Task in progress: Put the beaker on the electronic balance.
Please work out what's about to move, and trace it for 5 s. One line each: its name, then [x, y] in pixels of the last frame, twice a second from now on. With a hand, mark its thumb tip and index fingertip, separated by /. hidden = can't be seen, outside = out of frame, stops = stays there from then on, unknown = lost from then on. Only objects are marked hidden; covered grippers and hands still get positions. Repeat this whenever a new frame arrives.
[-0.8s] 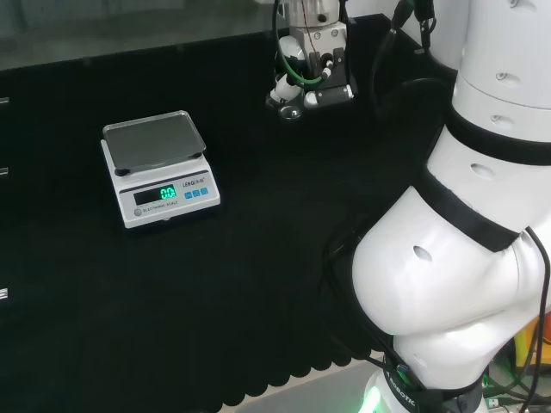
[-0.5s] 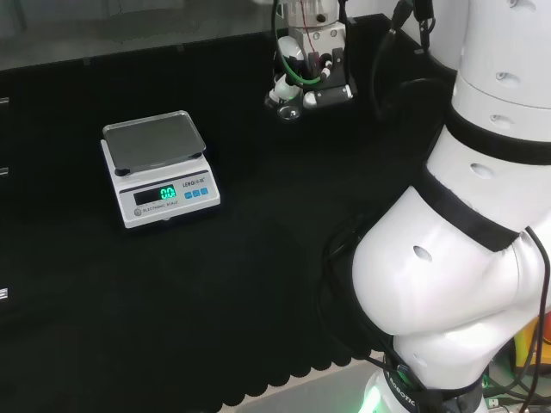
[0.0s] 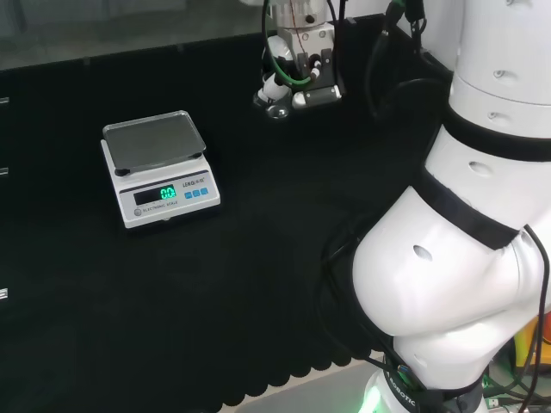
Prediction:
clear glass beaker: [276, 89] [246, 85] [216, 82] [188, 81] [166, 92] [155, 111] [148, 130] stops
five-fingered robot hand: [259, 101]/[269, 69] [230, 97]/[239, 66] [201, 94]/[209, 64] [174, 94]/[180, 65] [153, 106]/[158, 78] [142, 118]/[145, 92] [135, 129]/[138, 105] [137, 133]/[140, 108] stops

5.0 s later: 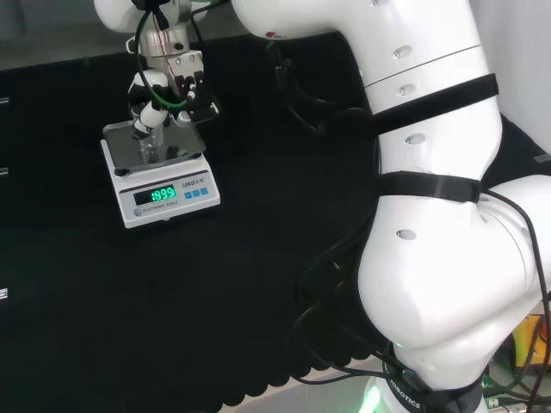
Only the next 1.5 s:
five-fingered robot hand: [138, 135]/[139, 110] [132, 134]/[139, 105] [130, 127]/[138, 96] [143, 112]/[153, 76]

